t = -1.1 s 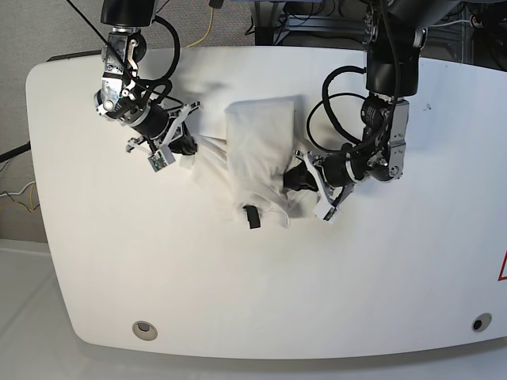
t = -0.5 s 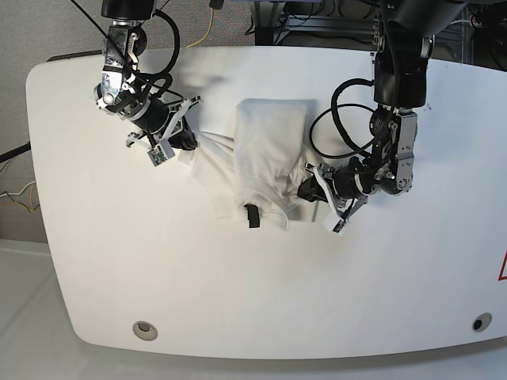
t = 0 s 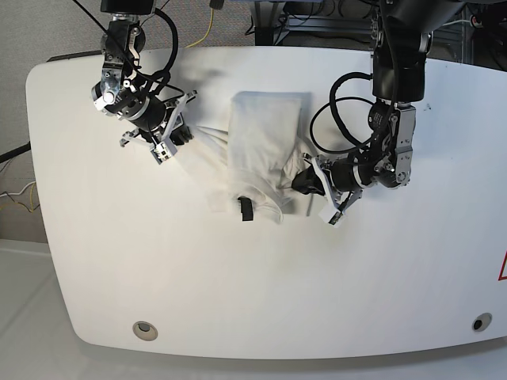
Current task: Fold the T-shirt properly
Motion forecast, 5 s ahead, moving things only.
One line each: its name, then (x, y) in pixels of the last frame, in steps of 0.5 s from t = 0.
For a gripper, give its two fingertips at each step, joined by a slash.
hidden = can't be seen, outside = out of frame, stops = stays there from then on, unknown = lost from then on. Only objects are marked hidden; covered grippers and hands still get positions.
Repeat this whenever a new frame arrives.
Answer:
robot's left gripper: (298, 190)/(298, 189) (310, 198)/(310, 198) (334, 224)/(333, 223) (378, 212)/(377, 212) (434, 166)/(433, 165) (457, 113)/(456, 113) (473, 63)/(472, 63) (477, 25)/(477, 24) (422, 3)/(421, 2) outside (355, 6)/(355, 6)
robot's right gripper: (184, 138)/(179, 141) (193, 143)/(158, 161) (184, 161)/(151, 180) (139, 145)/(105, 158) (91, 109)/(57, 117) (67, 65)/(34, 71) (50, 29)/(18, 33) outside outside outside outside

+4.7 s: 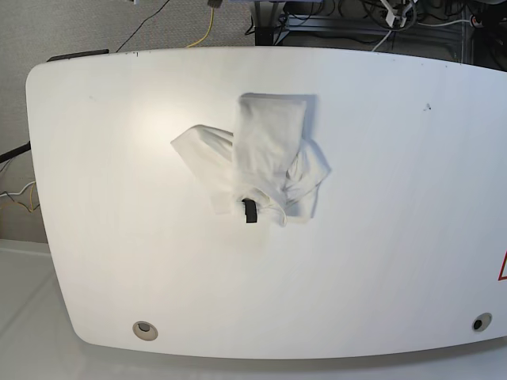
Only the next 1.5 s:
robot's left gripper: (375, 1)/(374, 1) (342, 13)/(341, 12) (322, 32)/(321, 32) (317, 32)/(317, 32)
robot's right gripper: outside (215, 4)/(191, 0) (229, 11)/(202, 11) (226, 19)/(198, 19)

